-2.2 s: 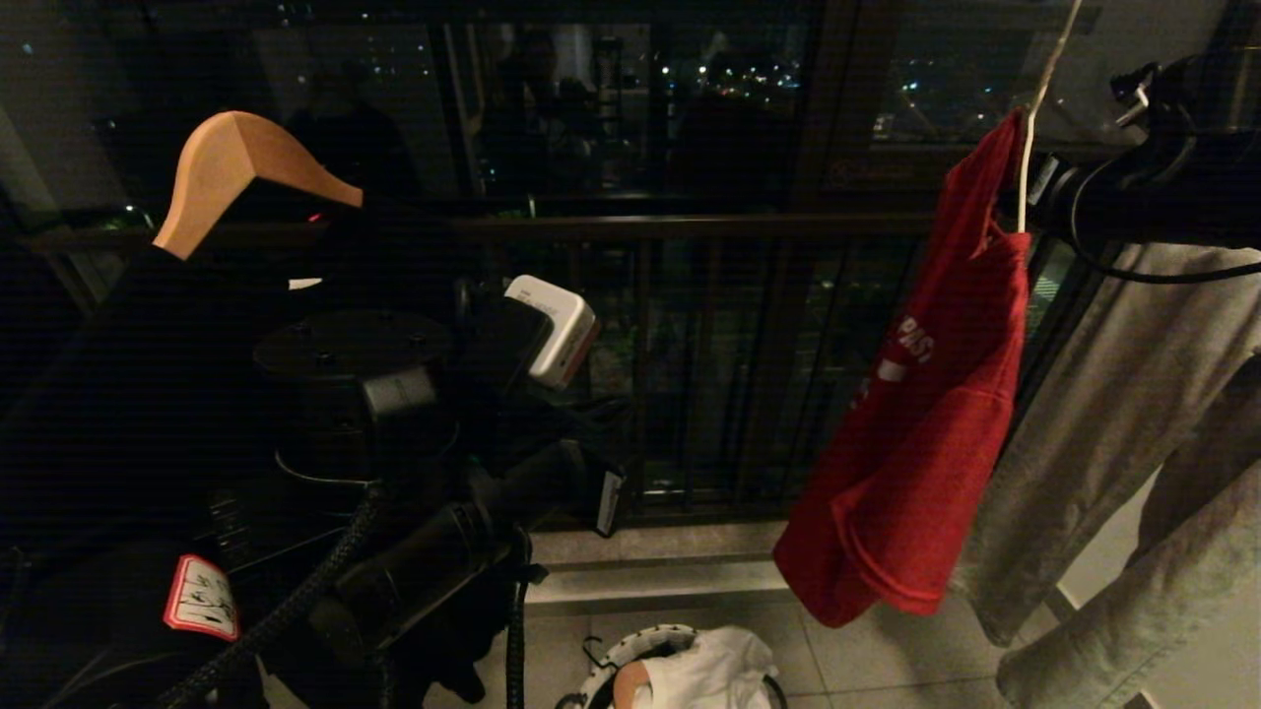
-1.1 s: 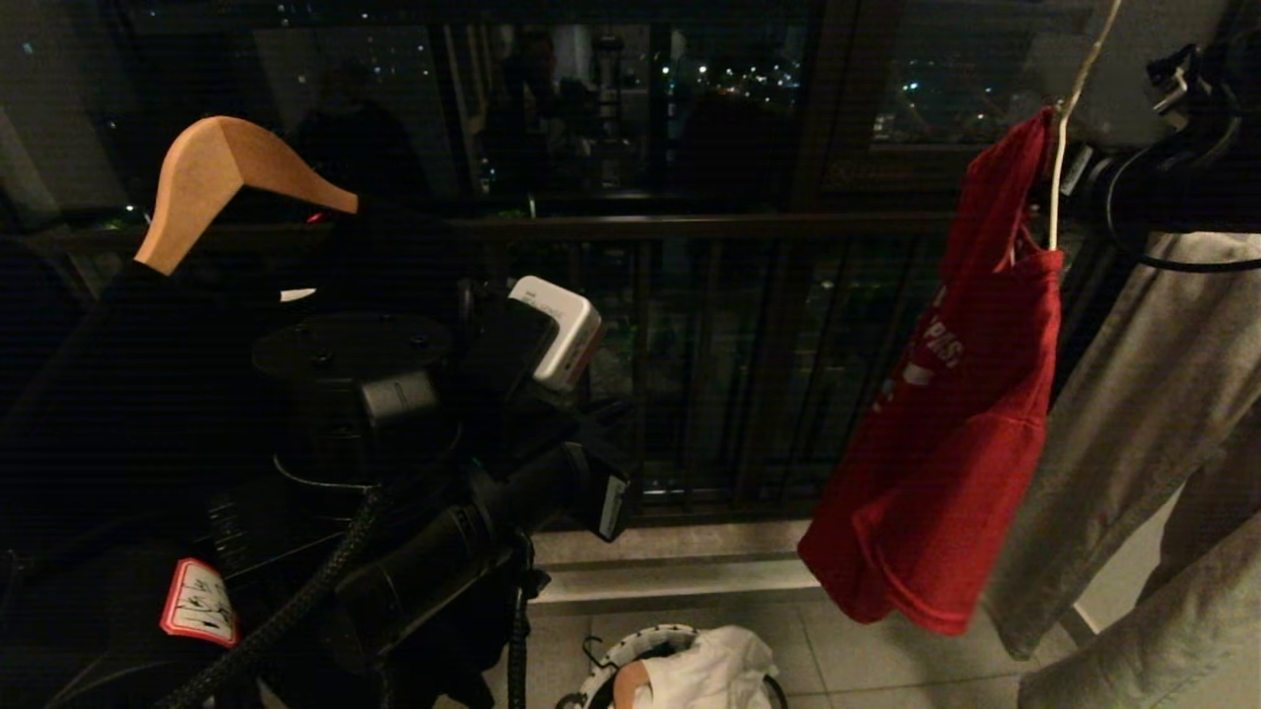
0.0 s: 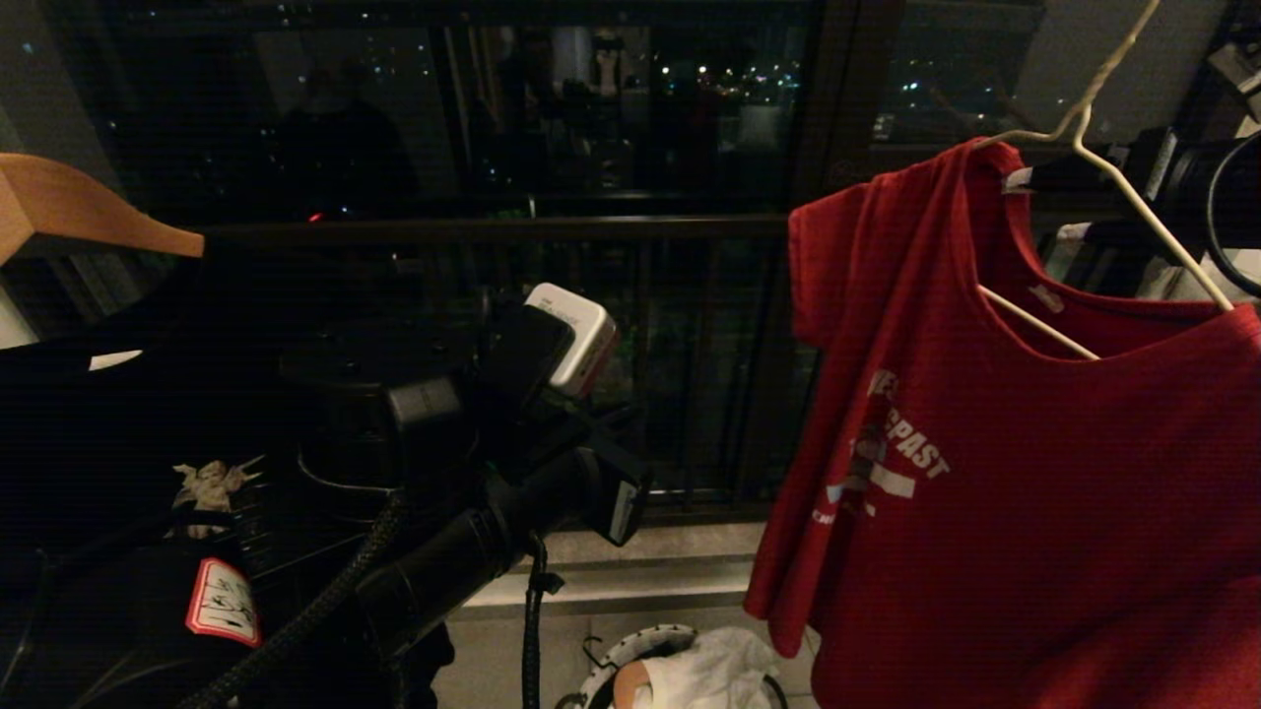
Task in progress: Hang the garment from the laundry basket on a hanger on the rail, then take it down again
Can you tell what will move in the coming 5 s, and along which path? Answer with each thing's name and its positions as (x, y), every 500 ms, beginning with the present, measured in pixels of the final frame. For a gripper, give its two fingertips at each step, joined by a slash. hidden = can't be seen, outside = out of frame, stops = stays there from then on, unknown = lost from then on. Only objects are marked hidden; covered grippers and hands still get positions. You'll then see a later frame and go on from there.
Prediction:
white wire hanger: (1070, 209) (1061, 214) (1038, 201) (1057, 197) (1067, 198) (1056, 201) (1050, 206) (1053, 212) (1031, 202) (1049, 200) (1049, 203)
robot's left gripper: (644, 408)/(648, 410) (647, 408)/(651, 410) (647, 407)/(651, 409) (646, 408)/(650, 410) (614, 366)/(618, 368) (363, 304)/(368, 305) outside outside outside outside outside
robot's right gripper: (1012, 186)/(1063, 235) (1070, 166)/(1095, 229) (1169, 214)/(1216, 240) outside outside outside outside outside outside outside outside

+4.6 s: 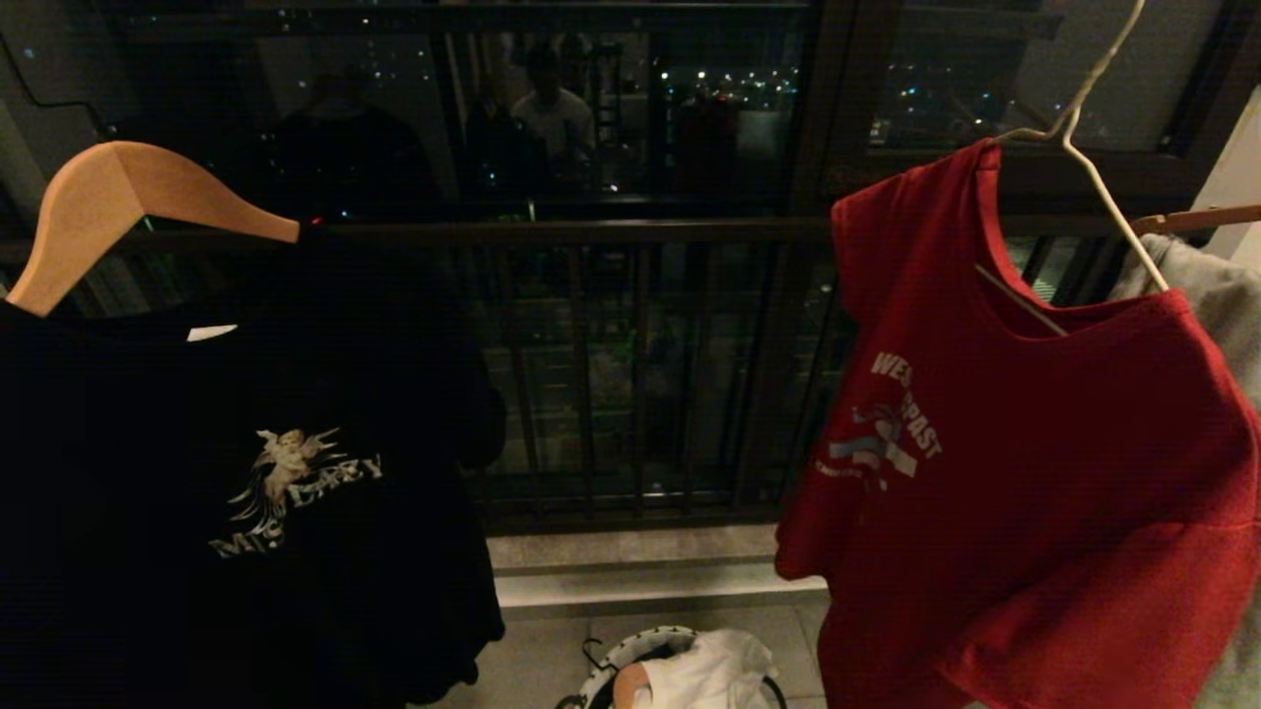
robot's right gripper: outside outside outside outside outside outside outside outside outside outside (1138, 181)/(1198, 157)

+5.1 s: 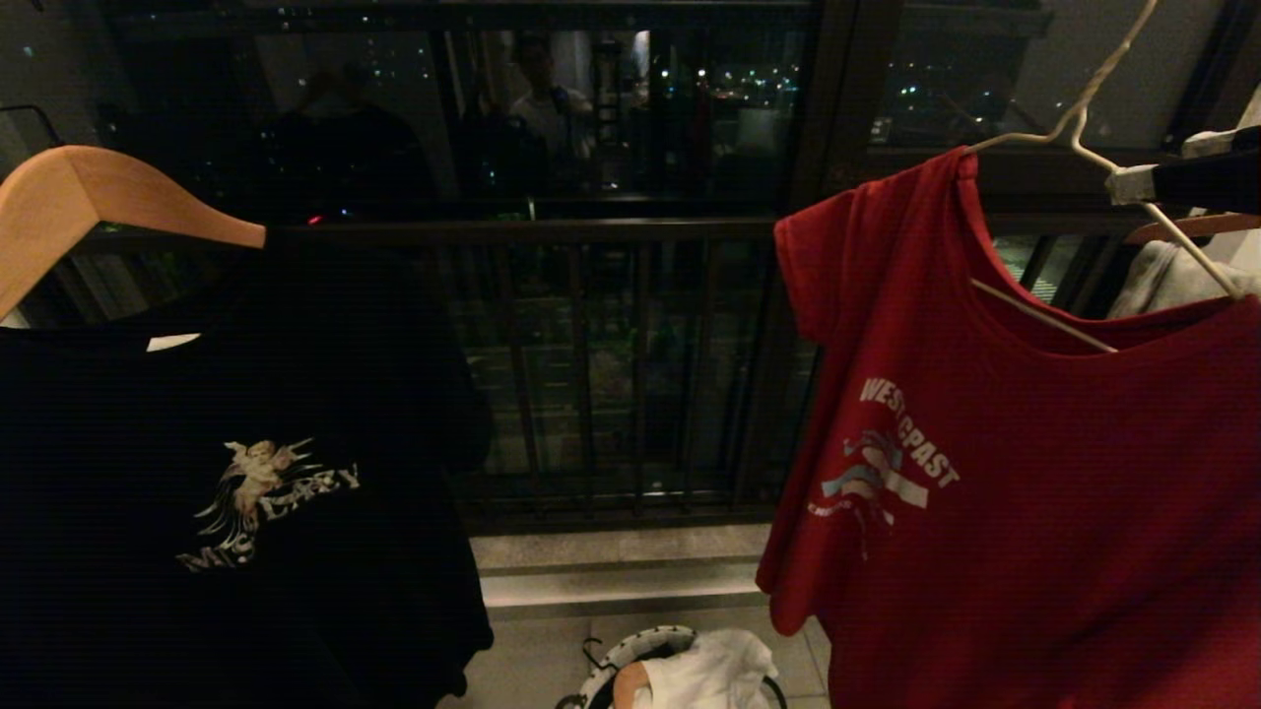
red T-shirt: (1015, 471) (1007, 455) (1005, 451) (971, 410) (990, 410) (1006, 413) (1000, 426) (962, 400) (969, 398) (974, 387) (975, 368)
white wire hanger: (1062, 207) (1054, 197) (1054, 197) (1034, 194) (1062, 180) (1089, 184) (1106, 187) (1085, 170) (1071, 180) (1089, 171) (1127, 147)
robot's right gripper: (1119, 184)/(1190, 155) (1025, 213)/(1118, 175) (994, 224)/(1085, 189) (1035, 210)/(1038, 209) (1052, 190)/(1056, 189) (1083, 190)/(1088, 188) (1104, 195)/(1109, 194) (1087, 182)/(1092, 181) (1076, 195)/(1081, 194) (1063, 179)/(1068, 177) (1107, 155)/(1113, 153)

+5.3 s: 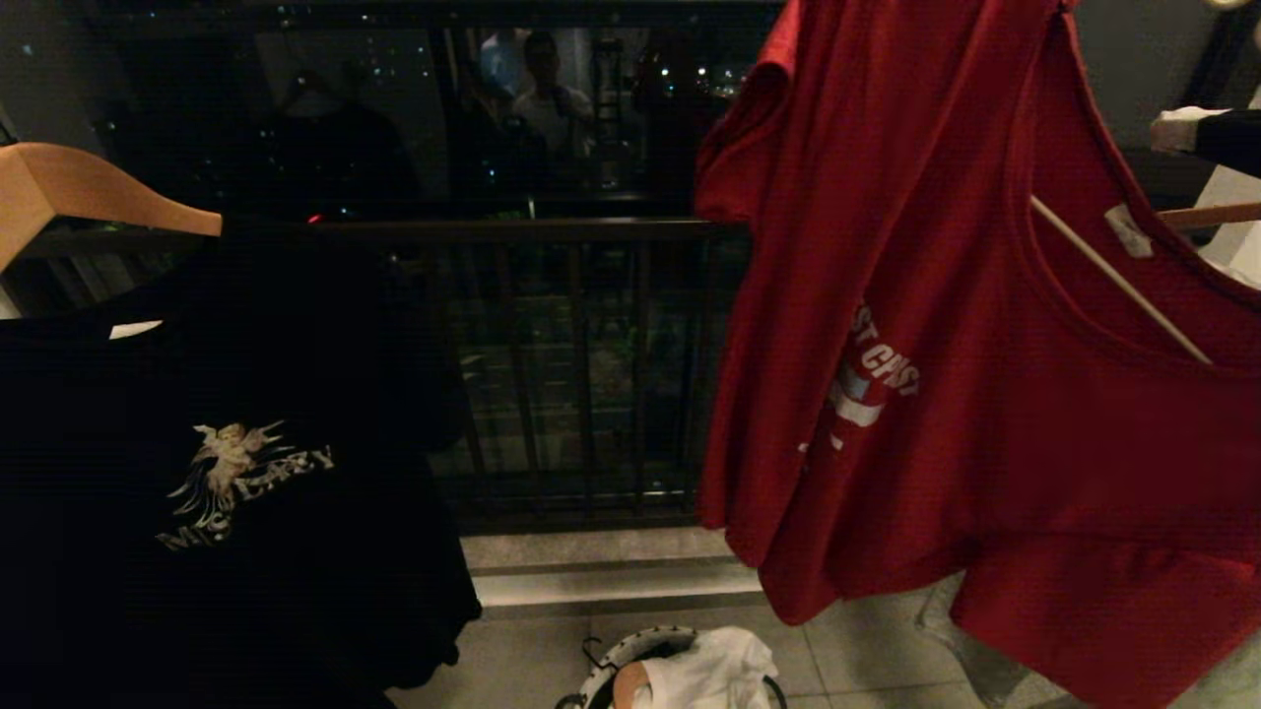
red T-shirt: (975, 358) (945, 503) (932, 577) (913, 563) (871, 541) (836, 554) (817, 569) (778, 558) (746, 563) (735, 575) (726, 581)
white wire hanger: (1147, 134) (1108, 337) (1031, 408) (945, 400) (881, 380) (840, 406) (807, 427) (774, 429) (743, 438) (724, 451) (715, 455)
robot's left gripper: outside outside outside (158, 510)/(161, 513) (436, 388)/(438, 389) (478, 414)/(481, 415) (526, 395)/(529, 395) (588, 429)/(591, 429) (586, 436)/(631, 438) (582, 421)/(657, 431) (567, 424)/(650, 443)
robot's right gripper: (1170, 130)/(1176, 128) (1119, 332)/(1123, 329) (1015, 422)/(1018, 419) (938, 416)/(941, 413) (871, 385)/(874, 383) (834, 413)/(837, 411) (806, 441)/(808, 439) (767, 443)/(770, 441) (734, 450)/(737, 448) (711, 468)/(714, 466) (708, 471)/(710, 469)

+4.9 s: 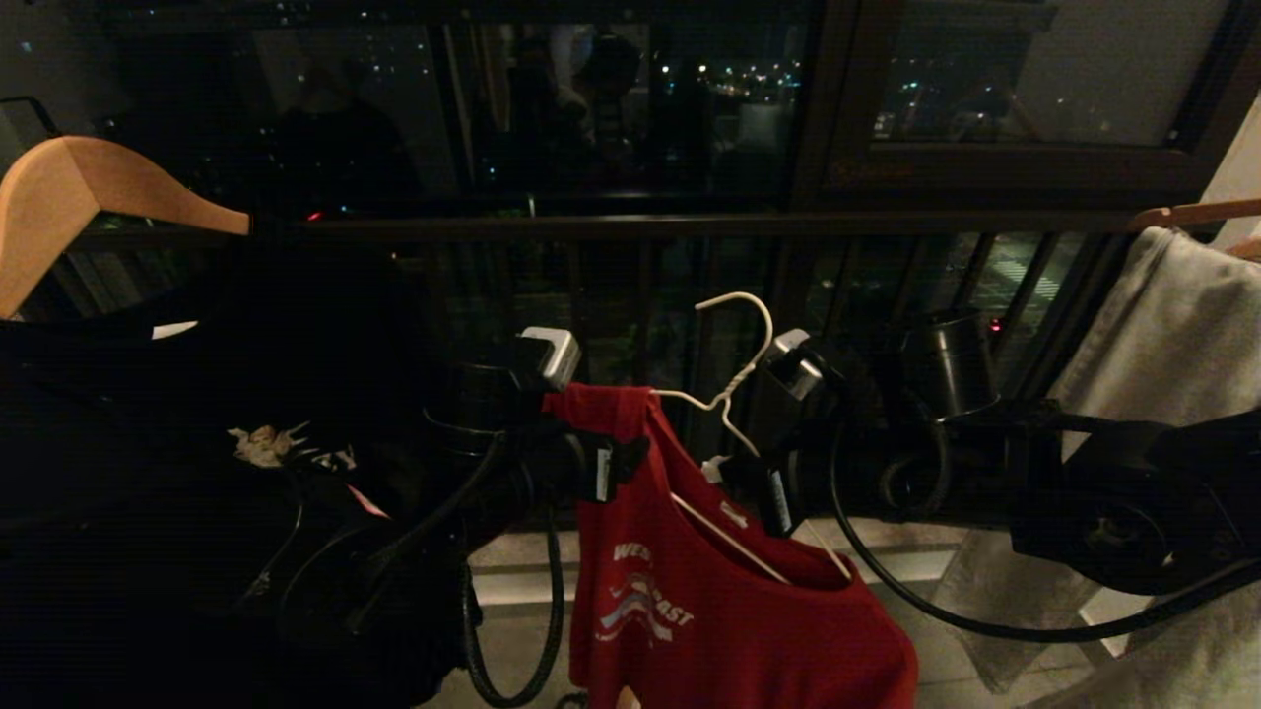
red T-shirt: (725, 581) (730, 584) (729, 584) (728, 583) (731, 581) (731, 583) (727, 578) (722, 573) (705, 565) (681, 564) (683, 564)
white wire hanger: (715, 455) (710, 458) (710, 458) (712, 455) (713, 448) (713, 445) (715, 443) (713, 439) (711, 435) (693, 438) (689, 444)
robot's left gripper: (569, 424)/(651, 442) (568, 414)/(655, 432) (570, 418)/(658, 438) (557, 410)/(643, 429) (541, 400)/(628, 417) (540, 401)/(627, 419) (558, 404)/(603, 414) (570, 400)/(573, 401) (525, 372)/(528, 372) (511, 383)/(514, 384) (512, 402)/(515, 402)

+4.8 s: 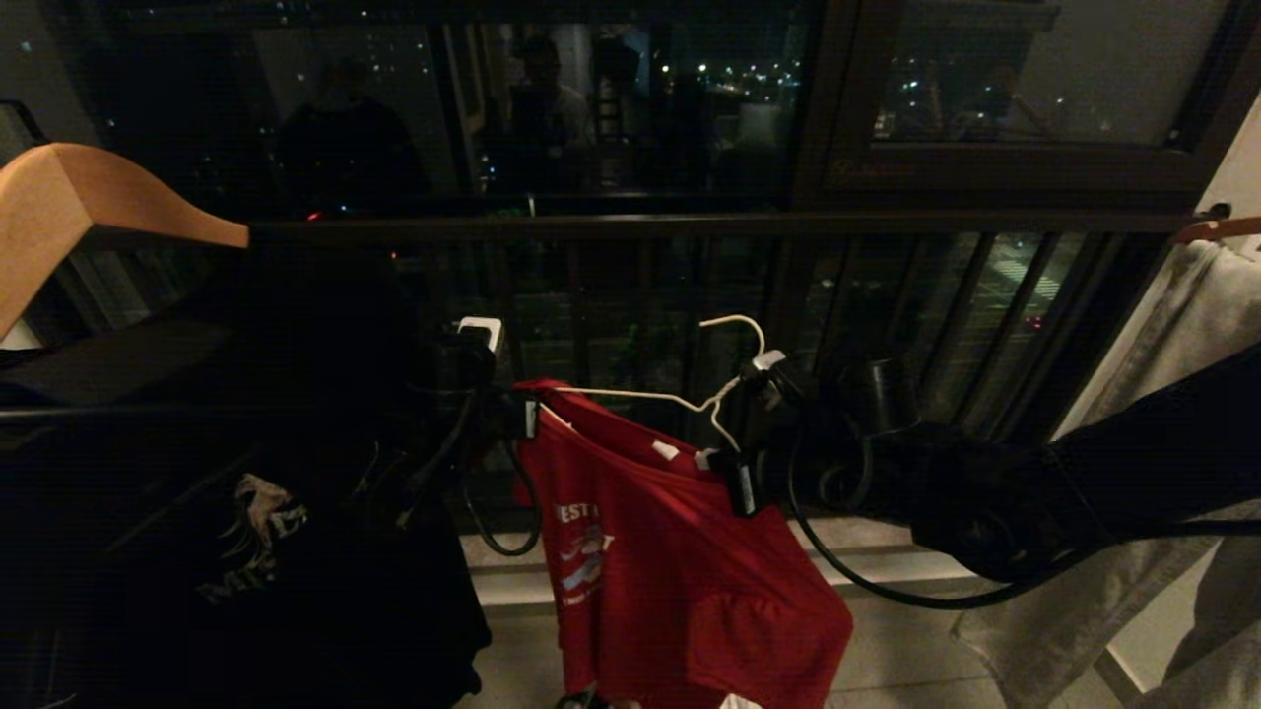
red T-shirt: (680, 563) (688, 566) (686, 563) (666, 552) (615, 540) (641, 565) (623, 594) (595, 618) (622, 632) (638, 660) (642, 678)
white wire hanger: (690, 443) (687, 444) (685, 443) (683, 437) (690, 378) (696, 379) (704, 381) (718, 373) (737, 356) (752, 345) (747, 375)
robot's left gripper: (510, 389)/(513, 389) (519, 429)/(522, 430) (522, 439)/(524, 440) (486, 398)/(488, 398) (459, 375)/(462, 375) (480, 397)/(483, 397) (547, 433)/(549, 433) (589, 477)/(592, 478) (626, 503)/(629, 504) (626, 530)/(657, 545) (612, 519)/(663, 549)
robot's right gripper: (706, 459)/(709, 457) (704, 450)/(707, 448) (703, 449)/(707, 448) (705, 446)/(709, 445) (707, 448)/(710, 447) (708, 447)/(711, 445) (705, 436)/(708, 435) (715, 430)/(718, 429) (741, 399)/(744, 399) (754, 385)/(757, 385) (757, 385)/(760, 385)

